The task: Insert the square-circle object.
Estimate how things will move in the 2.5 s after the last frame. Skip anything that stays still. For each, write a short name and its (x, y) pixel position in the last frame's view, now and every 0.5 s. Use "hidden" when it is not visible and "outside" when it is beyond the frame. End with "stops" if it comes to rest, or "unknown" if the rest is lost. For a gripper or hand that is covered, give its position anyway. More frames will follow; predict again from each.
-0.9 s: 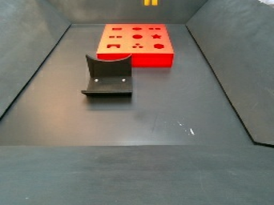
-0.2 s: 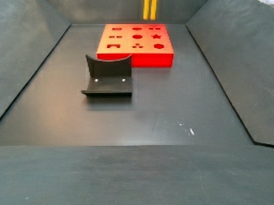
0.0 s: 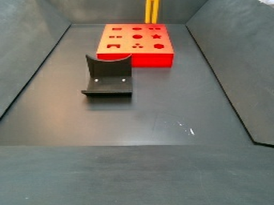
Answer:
yellow two-pronged peg: (152, 9) (155, 10) (156, 11) (156, 12) (155, 13) (154, 15)

